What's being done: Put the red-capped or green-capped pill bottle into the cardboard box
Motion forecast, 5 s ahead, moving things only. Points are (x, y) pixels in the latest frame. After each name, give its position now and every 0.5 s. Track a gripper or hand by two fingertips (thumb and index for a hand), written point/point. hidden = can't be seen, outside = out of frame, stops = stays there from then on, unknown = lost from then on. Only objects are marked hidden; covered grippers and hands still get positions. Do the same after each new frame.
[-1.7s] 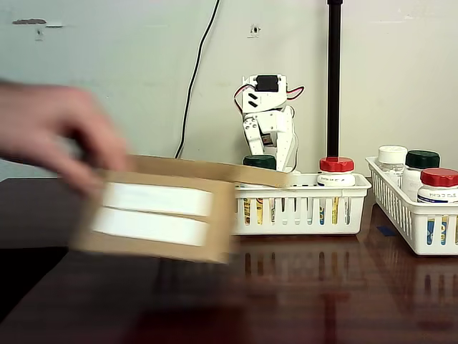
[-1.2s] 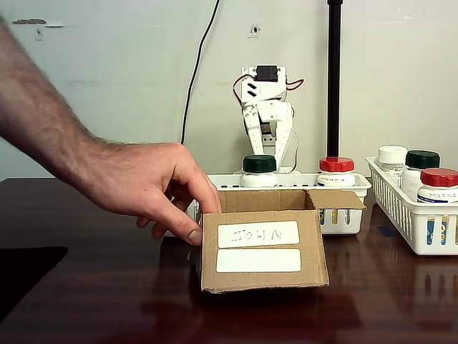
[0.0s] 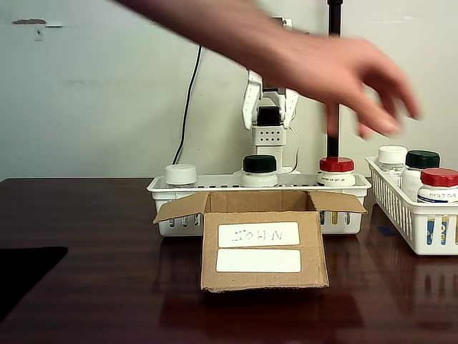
red-capped pill bottle: (439, 209) (432, 205) (326, 176) (281, 179) (277, 202) (272, 225) stops
green-capped aspirin bottle: (259, 192) (259, 192) (259, 192) (260, 192) (262, 192) (264, 192) (264, 191) (281, 141) (262, 131) (249, 141) (237, 156)
white robot gripper: (248, 129)/(286, 128) (231, 123)/(270, 122) (242, 126)/(279, 125) (247, 140)/(283, 139) (246, 160)/(283, 158) (245, 181)/(283, 178) (246, 180)/(283, 177) (263, 130)/(301, 128) (242, 118)/(281, 118) (227, 128)/(268, 129) (214, 140)/(256, 141)
human hand: (398, 131)/(418, 118) (457, 173)/(445, 166) (323, 153)/(334, 135) outside outside outside outside outside outside outside outside

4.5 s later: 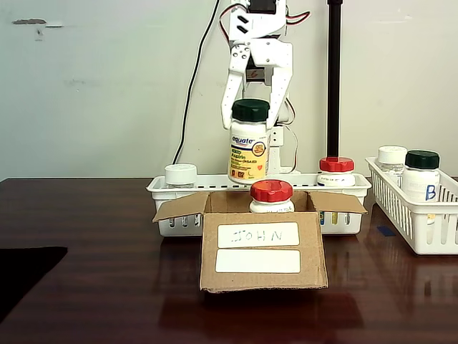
cardboard box labeled JOHN: (261, 240) (261, 240) (259, 239) (259, 239) (259, 239) (259, 239) (259, 239) (261, 238) (144, 221) hidden hidden
red-capped pill bottle: (272, 225) (272, 225) (271, 224) (271, 224) (271, 224) (271, 224) (271, 224) (274, 224) (169, 201) hidden hidden
green-capped aspirin bottle: (249, 141) (237, 156) (240, 183) (240, 206) (243, 210) (244, 210) (244, 210) (247, 210) (146, 192) hidden hidden
white robot gripper: (227, 128)/(268, 129) (214, 140)/(256, 141) (218, 170)/(259, 170) (215, 173)/(259, 173) (231, 127)/(268, 126) (260, 114)/(268, 115) (264, 148)/(272, 148) (263, 163)/(272, 163) (263, 176)/(278, 176) (272, 184)/(286, 183) (278, 187)/(289, 186)
human hand: outside outside outside outside outside outside outside (186, 173)/(177, 239) (86, 171)/(71, 212) outside outside

